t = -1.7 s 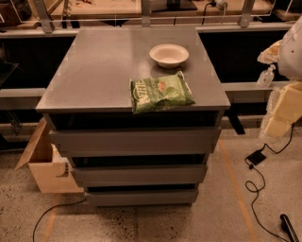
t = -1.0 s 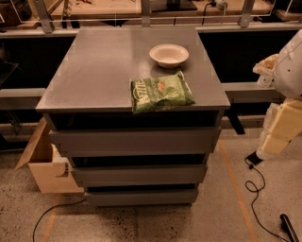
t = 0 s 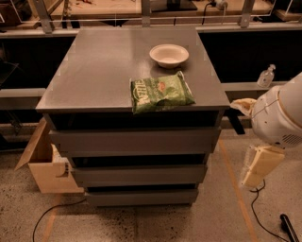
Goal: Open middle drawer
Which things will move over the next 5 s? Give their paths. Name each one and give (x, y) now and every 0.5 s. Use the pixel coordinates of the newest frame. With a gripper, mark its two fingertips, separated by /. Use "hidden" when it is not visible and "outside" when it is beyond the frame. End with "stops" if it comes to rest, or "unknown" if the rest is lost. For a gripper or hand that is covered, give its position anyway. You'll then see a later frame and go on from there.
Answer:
robot gripper: (231, 104)/(243, 186) (226, 110)/(236, 189) (219, 119)/(231, 193) (213, 130)/(226, 199) (209, 138)/(221, 203) (204, 145)/(216, 206) (197, 148)/(207, 206) (191, 149)/(197, 204) (187, 150)/(192, 204) (185, 152)/(189, 205) (184, 158)/(188, 209)

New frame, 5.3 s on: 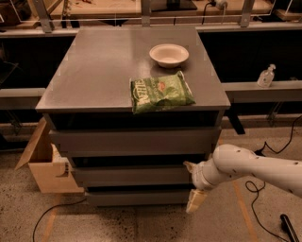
gray drawer: (139, 173) (139, 173) (139, 173) (139, 173) (139, 173) (139, 174) (139, 176) (139, 178) (138, 180) stops
robot gripper: (184, 163)/(188, 212) (182, 164)/(185, 212) (179, 162)/(182, 209) (176, 158)/(178, 203) (173, 155)/(174, 199) (170, 159)/(170, 190) (169, 165)/(168, 181) (169, 169)/(168, 185) (169, 173)/(169, 189) (169, 175)/(169, 190) (169, 176)/(169, 192)

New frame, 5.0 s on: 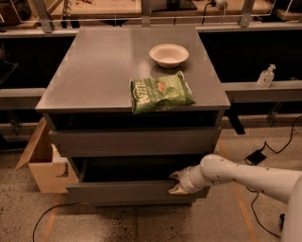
gray drawer: (138, 181) (138, 182) (138, 184) (138, 186) (137, 190) (137, 191) (136, 195) stops
robot gripper: (169, 176)/(169, 192) (170, 179)/(169, 195) (170, 183)/(170, 199) (171, 188)/(170, 204) (172, 197)/(172, 213) (172, 199)/(172, 215) (174, 205)/(173, 222) (173, 205)/(173, 222) (173, 204)/(172, 222) (178, 187)/(179, 232) (187, 177)/(188, 231)

